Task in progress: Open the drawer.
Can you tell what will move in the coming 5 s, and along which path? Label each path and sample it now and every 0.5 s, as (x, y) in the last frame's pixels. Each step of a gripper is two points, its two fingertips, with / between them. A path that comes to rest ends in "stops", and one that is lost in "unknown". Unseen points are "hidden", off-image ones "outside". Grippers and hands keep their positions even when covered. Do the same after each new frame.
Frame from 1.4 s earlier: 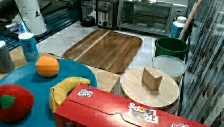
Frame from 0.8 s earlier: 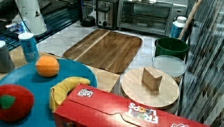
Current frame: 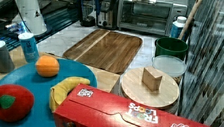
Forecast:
wooden drawer with black handle: (58, 84) (58, 84) (58, 84) (58, 84) (58, 84) (58, 84) (58, 84) (59, 84) (61, 81) (66, 76) (72, 70)
robot gripper: (97, 23)/(110, 19) (91, 29)/(102, 24) (83, 35)/(95, 29) (74, 41)/(88, 34) (79, 44)/(93, 38) (80, 53)/(93, 47) (75, 68)/(87, 61) (72, 68)/(85, 61) (74, 66)/(87, 60) (81, 62)/(94, 57) (87, 57)/(100, 52)

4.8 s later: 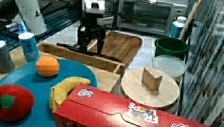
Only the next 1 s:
wooden drawer with black handle: (69, 73) (76, 66) (83, 59)
robot gripper: (85, 60)/(99, 55) (91, 53)/(102, 48) (96, 46)/(106, 42)

